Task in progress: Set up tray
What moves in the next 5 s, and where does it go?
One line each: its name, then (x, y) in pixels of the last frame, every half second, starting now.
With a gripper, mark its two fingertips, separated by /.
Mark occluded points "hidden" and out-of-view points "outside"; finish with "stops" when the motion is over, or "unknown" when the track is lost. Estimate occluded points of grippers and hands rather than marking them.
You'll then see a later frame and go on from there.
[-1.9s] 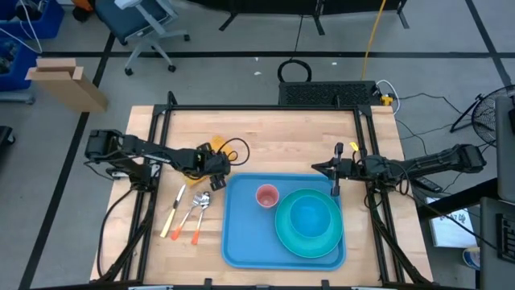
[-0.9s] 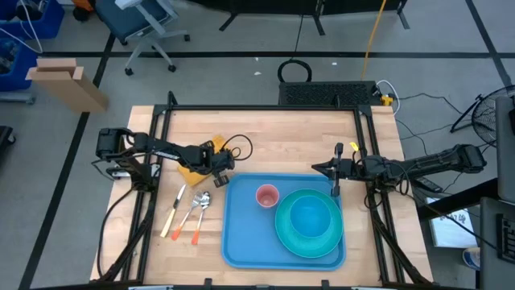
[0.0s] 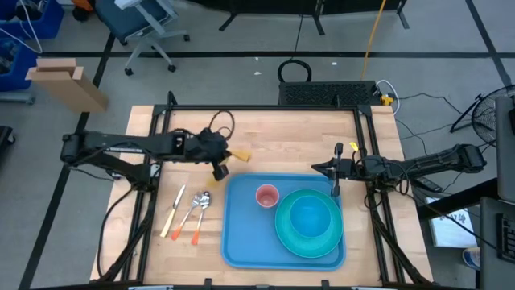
yellow cloth napkin: (224, 164) (235, 181) (241, 206) (258, 239) (254, 239) (250, 234) (251, 236) (253, 239) (256, 242) stops
robot's left gripper: (232, 153)/(232, 153) (236, 170)/(236, 170) (235, 194)/(235, 194) (251, 235)/(251, 235) (251, 235)/(251, 235) (245, 224)/(245, 224) (258, 240)/(258, 240) (258, 238)/(258, 239) (239, 222)/(240, 231) (243, 235)/(243, 249) (259, 248)/(260, 266)

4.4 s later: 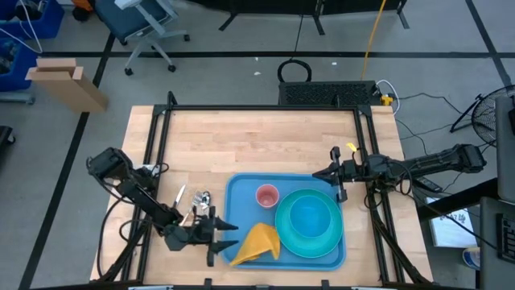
yellow cloth napkin: (258, 243) (258, 243) (258, 243) (258, 243) (258, 243) (258, 244) (264, 254) (275, 271) (283, 275) (262, 244) (249, 228)
robot's left gripper: (239, 229)/(239, 243) (256, 249)/(257, 266) (266, 237)/(268, 253) (272, 244)/(266, 259) (282, 250)/(272, 261) (281, 243)/(270, 251) (276, 252)/(276, 252) (284, 265)/(284, 266) outside (253, 237)/(253, 238) (252, 224)/(252, 224)

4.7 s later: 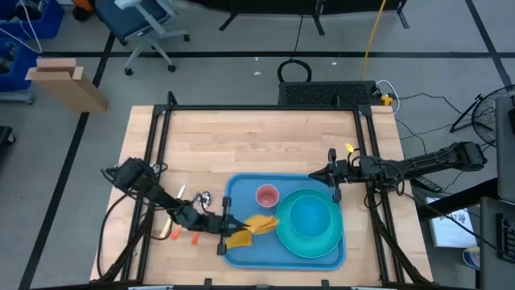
yellow cloth napkin: (250, 230) (248, 228) (246, 226) (245, 225) (245, 225) (245, 225) (245, 225) (242, 225) (237, 218) stops
robot's left gripper: (250, 228)/(250, 228) (251, 216)/(251, 217) (237, 200)/(241, 207) (244, 236)/(244, 248) (250, 205)/(254, 219) (246, 198)/(250, 213) (248, 203)/(249, 207) (243, 205)/(243, 205) (233, 194)/(233, 194) (236, 193)/(238, 197) (233, 186)/(237, 198)

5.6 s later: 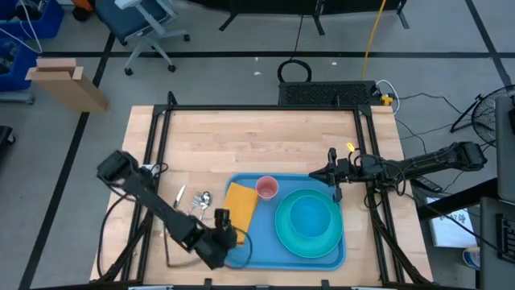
yellow cloth napkin: (236, 215) (236, 215) (236, 215) (236, 215) (238, 216) (242, 221) (246, 225) stops
robot's left gripper: (237, 229)/(235, 244) (237, 229)/(233, 242) (237, 234)/(232, 247) (232, 232)/(227, 245) (234, 240)/(234, 241) (248, 243)/(248, 243) (251, 249)/(250, 253) (243, 232)/(240, 243) (243, 217)/(243, 221) (225, 180)/(225, 180) (228, 196)/(229, 197)
robot's right gripper: (309, 174)/(309, 174) (309, 174)/(309, 174) (309, 174)/(309, 174) (309, 174)/(309, 174) (309, 174)/(309, 174) (309, 174)/(309, 174) (309, 174)/(309, 174) (309, 174)/(309, 174) (309, 174)/(309, 174) (309, 173)/(309, 173) (309, 160)/(309, 160)

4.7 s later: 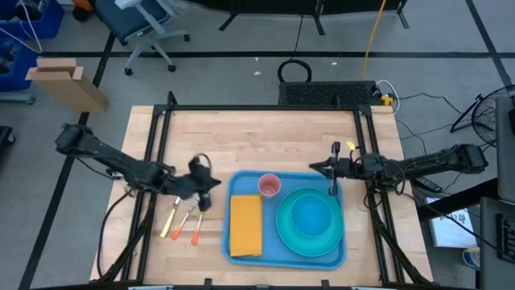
orange-handled spoon: (200, 217) (200, 217) (200, 217) (200, 217) (200, 217) (200, 217) (200, 217) hidden hidden hidden (249, 222)
robot's left gripper: (222, 182)/(222, 182) (235, 203)/(235, 204) (236, 210)/(236, 210) (240, 202)/(240, 203) (210, 194)/(211, 194) (203, 210)/(206, 213) (196, 214)/(203, 219) (202, 216)/(204, 218) (208, 214)/(209, 214) (241, 211)/(241, 211) (252, 219)/(253, 219)

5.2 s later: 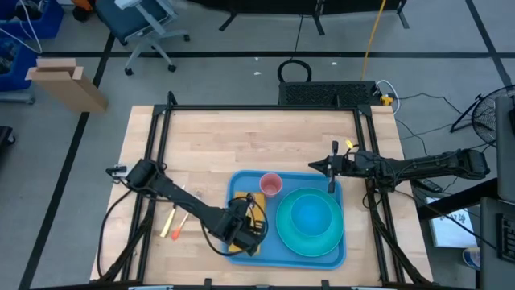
orange-handled fork: (187, 216) (187, 216) (187, 216) (187, 216) (187, 216) hidden hidden hidden (192, 216) (217, 213) (243, 213)
robot's left gripper: (247, 219)/(247, 219) (251, 216)/(251, 217) (253, 221)/(253, 221) (248, 222)/(256, 225) (206, 206)/(214, 215) (186, 214)/(193, 220) (185, 214)/(190, 219) (187, 216)/(192, 220) (193, 218)/(193, 219) (227, 210)/(227, 210) (249, 213)/(249, 214)

